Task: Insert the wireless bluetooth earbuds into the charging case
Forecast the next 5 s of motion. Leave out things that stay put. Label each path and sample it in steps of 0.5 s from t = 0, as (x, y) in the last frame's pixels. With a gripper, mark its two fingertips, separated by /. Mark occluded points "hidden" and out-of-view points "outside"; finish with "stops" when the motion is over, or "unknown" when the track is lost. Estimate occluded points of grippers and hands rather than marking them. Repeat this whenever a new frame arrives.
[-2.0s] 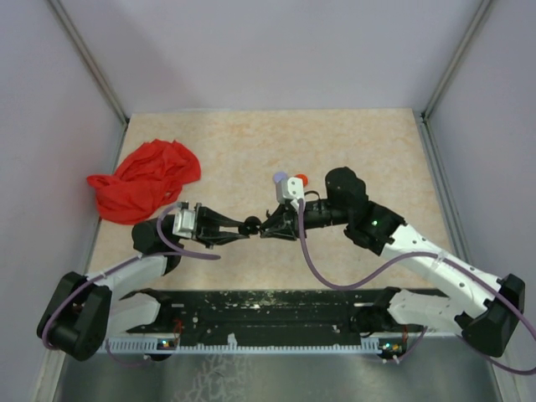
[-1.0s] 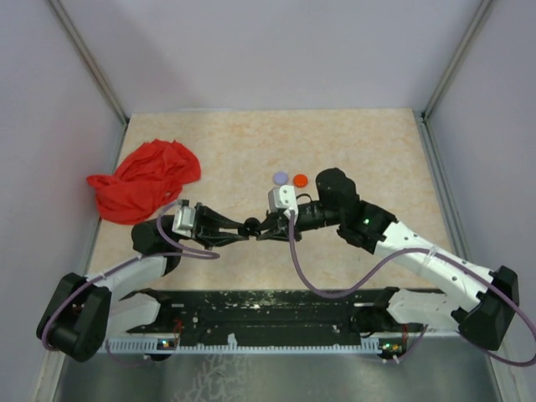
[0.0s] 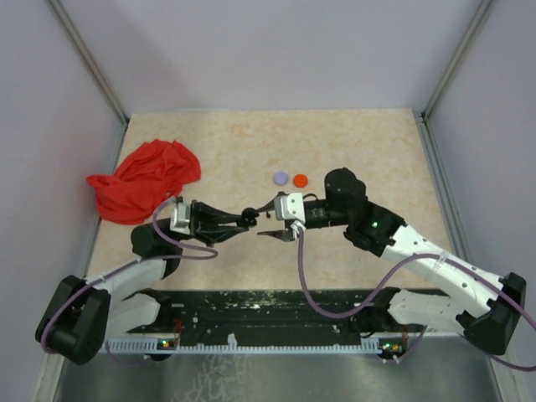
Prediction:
black round charging case: (247, 218) (234, 203) (221, 188) (214, 178) stops
robot's left gripper: (248, 220)/(249, 226) (232, 203)/(235, 210) (216, 183)/(221, 188) stops
robot's right gripper: (257, 231)/(255, 211) (262, 213)/(266, 196) (265, 210)/(272, 201) (266, 216)/(273, 210) (264, 217)/(269, 213) (257, 225)/(262, 221) (256, 216)/(261, 210) (258, 222)/(262, 217) (258, 221)/(260, 218) (261, 223)/(263, 219) (265, 225)/(267, 222)

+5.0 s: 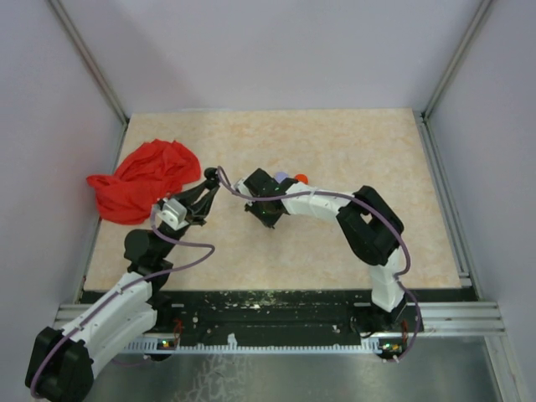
black round charging case: (211, 177) (219, 181) (226, 188) (225, 191) (224, 193) (223, 194) (223, 194) (221, 193) (220, 191) (221, 192) (231, 197)
black earbud: hidden hidden (254, 180) (241, 184) (229, 188) (226, 192) (224, 193) (223, 194) hidden hidden hidden
robot's left gripper: (214, 180)/(219, 184) (220, 184)/(225, 188) (227, 190)/(232, 195) (227, 195)/(231, 200) (226, 194)/(230, 199) stops
robot's right gripper: (265, 225)/(267, 222) (265, 194)/(267, 191) (254, 178)/(257, 175) (238, 186)/(241, 183) (229, 185)/(232, 182) (227, 189)/(230, 186) (225, 190)/(228, 188) (223, 195)/(227, 193) (217, 196)/(225, 190) (212, 204)/(228, 192) (236, 190)/(253, 172)

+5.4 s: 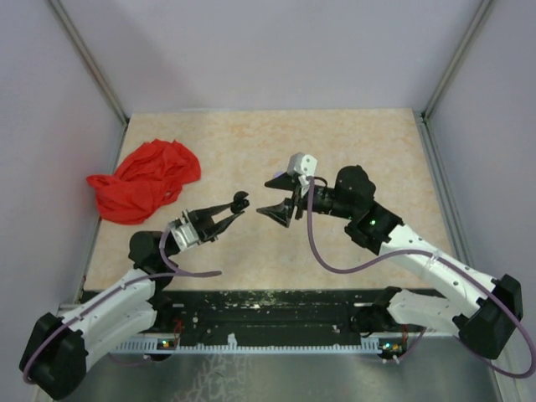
black round charging case: (240, 202) (252, 222) (254, 224) (254, 222) (255, 221) (255, 220) (278, 202) (313, 184) (316, 183) stops
robot's left gripper: (241, 203)/(244, 209) (253, 223)/(254, 230) (253, 222)/(254, 229) (252, 217)/(254, 223) (256, 219)/(257, 226) (256, 217)/(257, 227) (231, 176)/(252, 200) (206, 164)/(234, 174) (205, 169)/(234, 176) (201, 170)/(230, 175) (180, 165)/(210, 162)
robot's right gripper: (256, 208)/(264, 184) (256, 235)/(254, 209) (258, 237)/(254, 215) (264, 234)/(263, 210) (257, 232)/(256, 214) (256, 222)/(256, 218) (277, 197)/(279, 193) (314, 184)/(317, 185) (315, 183)/(318, 184) (318, 176)/(331, 184) (336, 168)/(358, 175)

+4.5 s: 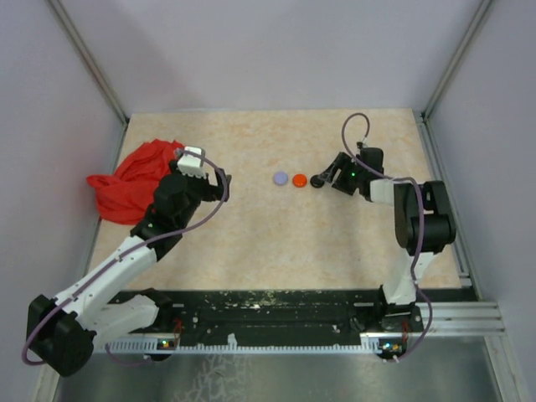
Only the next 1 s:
robot's left gripper: (200, 170)/(229, 175) (177, 164)/(208, 161) (165, 174)/(195, 172)
robot's right gripper: (319, 177)/(333, 185) (338, 168)/(360, 174) (358, 178)/(385, 180)

